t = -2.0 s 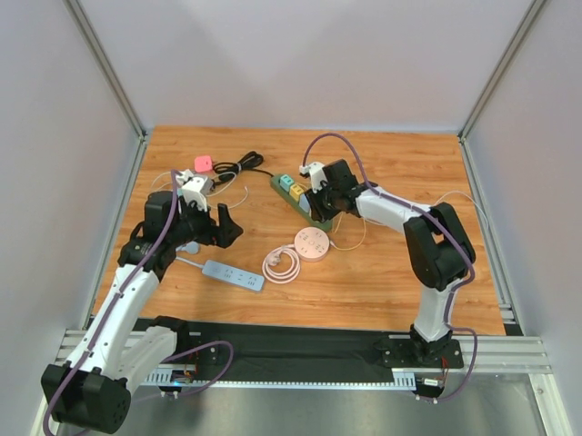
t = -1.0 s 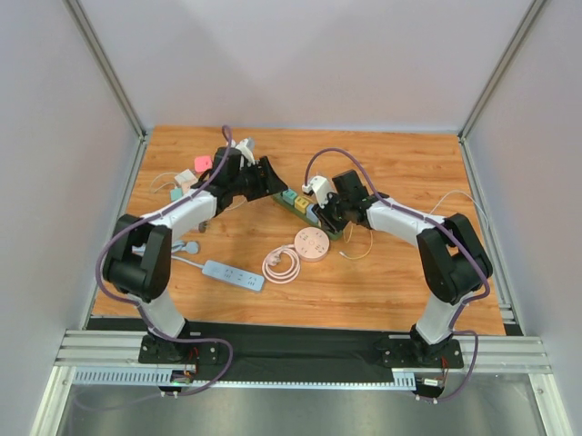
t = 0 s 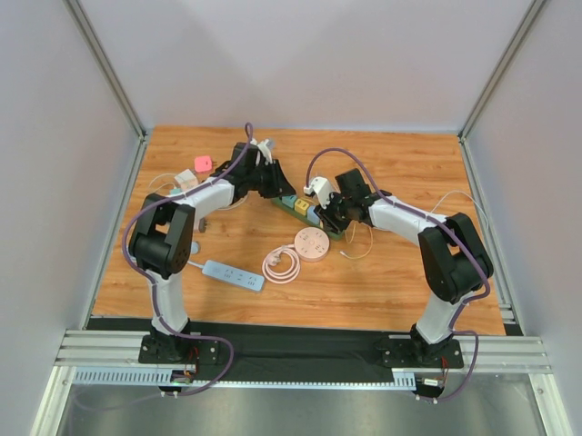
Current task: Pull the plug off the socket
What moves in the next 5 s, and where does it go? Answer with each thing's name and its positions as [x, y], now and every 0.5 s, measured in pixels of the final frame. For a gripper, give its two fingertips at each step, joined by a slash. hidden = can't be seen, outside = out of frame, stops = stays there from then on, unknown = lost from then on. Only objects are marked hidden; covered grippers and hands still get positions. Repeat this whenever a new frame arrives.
yellow plug with yellow cable: [326, 222] [326, 222] [331, 222] [334, 222] [333, 220] [335, 219] [336, 218] [338, 212] [341, 219] stops
robot's left gripper: [292, 193]/[295, 192] [293, 192]/[299, 191] [273, 172]/[291, 190] [281, 195]/[285, 223] [291, 202]/[291, 225] [293, 211]/[293, 229] [294, 215]/[294, 221] [295, 212]/[295, 218] [298, 214]/[298, 220] stops
robot's right gripper: [325, 229]/[329, 223] [325, 229]/[329, 223] [335, 227]/[337, 220] [333, 230]/[332, 222] [331, 227]/[330, 220] [334, 225]/[333, 218] [334, 224]/[334, 217] [333, 216]/[335, 210] [337, 226]/[338, 219] [335, 217]/[338, 211] [340, 223]/[341, 216]

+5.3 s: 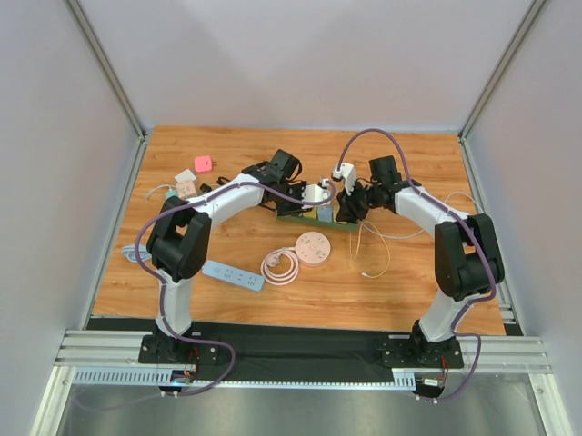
yellow plug with yellow cable: [342, 216] [343, 218] [341, 218] [339, 218] [340, 225] [339, 218] [339, 217] [339, 219] [334, 216] [334, 204] [332, 172]
robot's left gripper: [298, 209]/[298, 216] [295, 206]/[295, 213] [299, 210]/[297, 217] [295, 206]/[294, 213] [298, 210]/[297, 217] [296, 207]/[296, 214] [296, 207]/[295, 215] [297, 208]/[296, 215] [299, 207]/[298, 214] [298, 204]/[299, 214] [289, 173]/[296, 203]
robot's right gripper: [335, 218]/[338, 212] [332, 217]/[335, 211] [337, 222]/[340, 216] [331, 219]/[334, 214] [334, 227]/[338, 221] [334, 220]/[338, 214] [335, 220]/[340, 215] [337, 222]/[341, 216] [336, 221]/[339, 214] [332, 216]/[334, 209] [333, 184]/[336, 178]

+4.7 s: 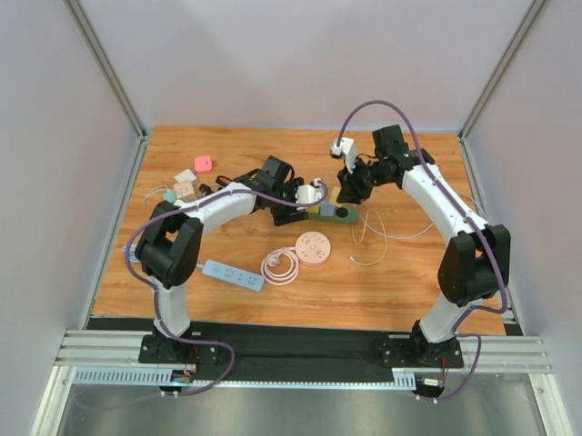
yellow plug with yellow cable: [337, 195] [328, 151] [321, 115] [319, 96] [325, 96] [339, 111] [346, 144] [345, 161] stops
robot's left gripper: [291, 199]/[294, 222] [282, 167]/[293, 197] [286, 157]/[302, 184] [320, 141]/[335, 160] [344, 158]/[356, 171] [343, 144]/[343, 144] [288, 88]/[288, 88] [255, 55]/[255, 55] [271, 53]/[271, 53] [263, 85]/[263, 85] [259, 164]/[259, 164]
robot's right gripper: [337, 201]/[340, 194] [330, 167]/[333, 161] [324, 117]/[328, 111] [322, 98]/[327, 92] [325, 93]/[330, 86] [341, 111]/[345, 106] [348, 149]/[353, 144] [346, 165]/[350, 160] stops

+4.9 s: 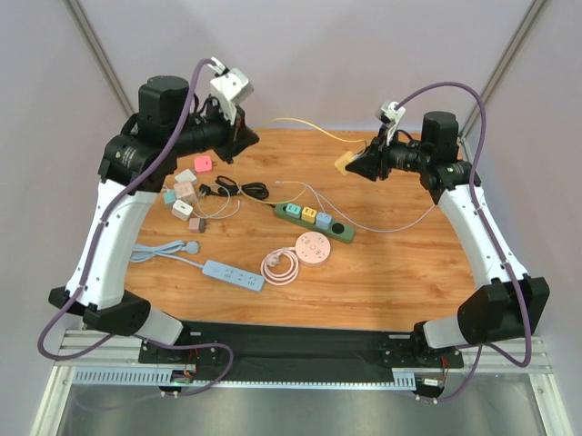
green power strip: [314, 223] [314, 223] [314, 223] [314, 223] [314, 223] [314, 223] [314, 223] [319, 218] [326, 216] stops
yellow plug with yellow cable: [346, 163] [344, 169] [345, 171] [315, 176] [280, 162] [221, 175] [266, 159] [235, 175] [204, 182] [198, 183] [197, 187]
robot's left gripper: [259, 138]/[259, 138] [270, 192]/[270, 192] [264, 186]/[264, 186] [275, 110]/[275, 110] [237, 30]/[237, 30] outside outside [216, 43]/[216, 43] [184, 63]/[184, 63] [155, 82]/[155, 82] [143, 88]/[143, 88]
robot's right gripper: [347, 166]/[351, 160] [346, 172]/[350, 167] [344, 172]/[348, 167] [319, 180]/[321, 176] [295, 170]/[302, 161] [317, 175]/[328, 160] [312, 201]/[318, 196] [324, 184]/[324, 184] [333, 181]/[333, 181] [336, 183]/[336, 183] [337, 185]/[338, 185]

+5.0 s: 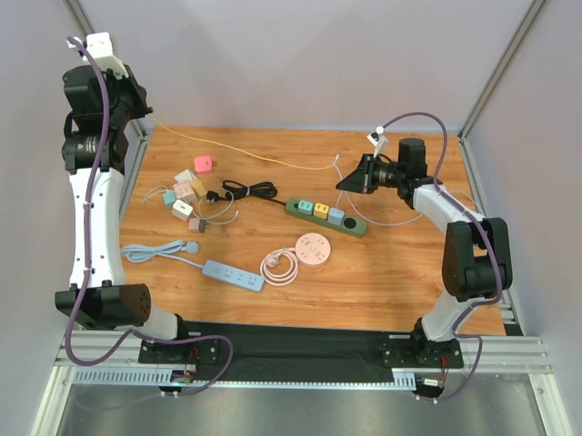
yellow plug with yellow cable: [197, 187] [200, 187] [208, 187] [212, 187] [211, 188] [209, 193] [206, 203] [189, 209] [195, 202] stops
robot's left gripper: [143, 89]/[143, 89] [162, 101]/[162, 101] [235, 136]/[235, 136] [268, 176]/[268, 176] [245, 169]/[245, 169] [172, 132]/[172, 132] [154, 107]/[154, 107] [133, 104]/[133, 104] [132, 105]/[132, 105] [123, 105]/[123, 105] [117, 106]/[117, 106]
robot's right gripper: [337, 185]/[337, 185] [342, 188]/[342, 188] [319, 191]/[319, 191] [307, 208]/[307, 208] [339, 189]/[339, 189] [357, 187]/[357, 187] [358, 187]/[358, 187] [359, 189]/[359, 189] stops

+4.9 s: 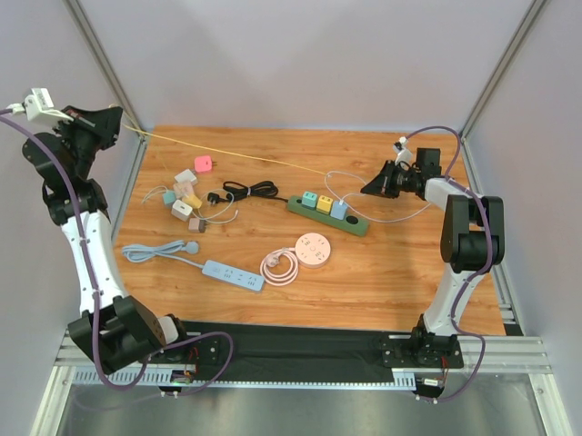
robot's left gripper: [117, 107]/[117, 107] [119, 112]/[119, 112] [120, 124]/[120, 124] [132, 164]/[141, 155] [190, 152]/[206, 151] [275, 188]/[285, 206] [278, 192]/[286, 209] [278, 196]/[285, 212] [281, 208]/[281, 208] [277, 176]/[277, 176] [237, 159]/[237, 159]
robot's right gripper: [363, 190]/[363, 190] [363, 190]/[363, 190] [363, 191]/[363, 191] [355, 194]/[355, 194] [345, 195]/[345, 195] [345, 196]/[345, 196] [345, 197]/[345, 197] [344, 197]/[344, 197] [344, 196]/[344, 196] [347, 196]/[347, 196] [350, 195]/[350, 195]

